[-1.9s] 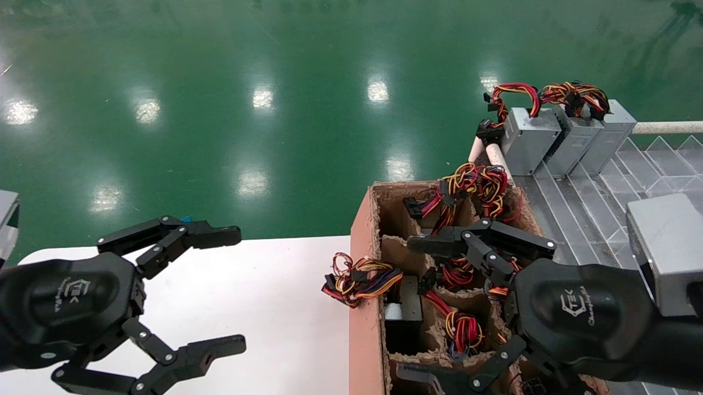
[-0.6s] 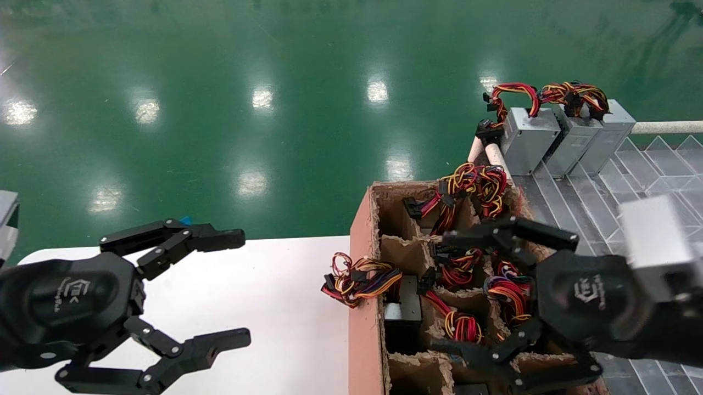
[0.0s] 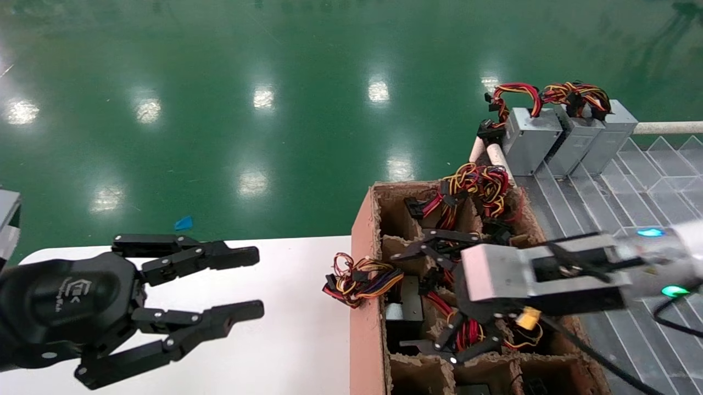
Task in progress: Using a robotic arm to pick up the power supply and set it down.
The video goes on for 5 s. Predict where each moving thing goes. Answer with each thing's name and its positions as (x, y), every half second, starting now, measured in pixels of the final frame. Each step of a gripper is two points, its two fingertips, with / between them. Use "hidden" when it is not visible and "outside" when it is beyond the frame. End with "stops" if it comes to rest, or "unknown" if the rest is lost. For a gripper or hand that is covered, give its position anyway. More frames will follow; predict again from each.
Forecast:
grey power supply with cables: (393, 298) (393, 298) (393, 298) (393, 298) (392, 296) (400, 257) (413, 204) (462, 129) (550, 103) (587, 121) (576, 143)
robot's left gripper: (256, 314)/(254, 253) (262, 291)/(261, 272) (262, 284)/(262, 279) stops
robot's right gripper: (408, 349)/(399, 283) (397, 326)/(384, 271) (394, 311)/(384, 277) (390, 302)/(386, 290) (392, 274)/(391, 271) (410, 206)/(408, 203) (432, 130)/(431, 127) (493, 36)/(492, 32) outside (676, 57)/(677, 53) (628, 76)/(630, 73)

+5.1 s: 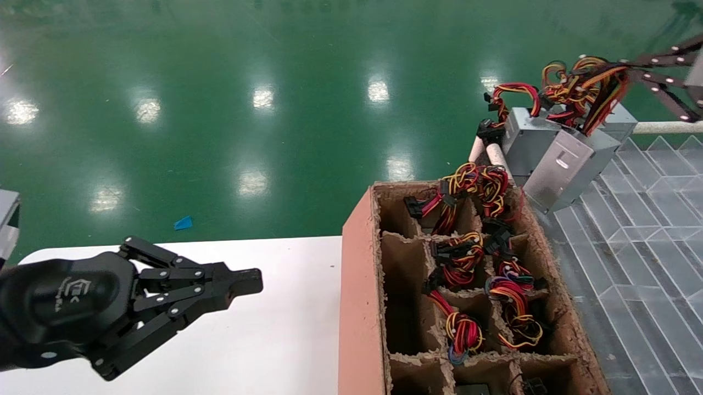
grey power supply with cables: (573, 147) (561, 144) (549, 142) (539, 141) (538, 142) (538, 142) (535, 148) stops
robot's right gripper: (617, 73)/(618, 70) (592, 57)/(593, 54) (575, 67)/(576, 64) (561, 89)/(562, 86) (559, 89)/(560, 86) (565, 91)/(571, 77) (565, 112)/(581, 79) (560, 104)/(584, 53) (519, 118)/(545, 65) (474, 153)/(498, 100) (435, 222)/(453, 160)

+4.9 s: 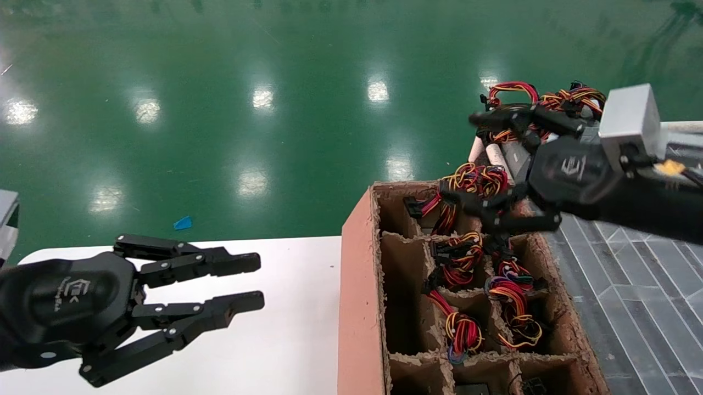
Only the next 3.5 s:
robot's left gripper: (261, 291)/(261, 271) (256, 313)/(254, 254) (245, 335)/(244, 239) (241, 341)/(240, 236) stops
robot's right gripper: (443, 204)/(462, 145) (413, 326)/(420, 240) outside/(406, 297) (408, 391)/(408, 285) (408, 386)/(409, 282) stops

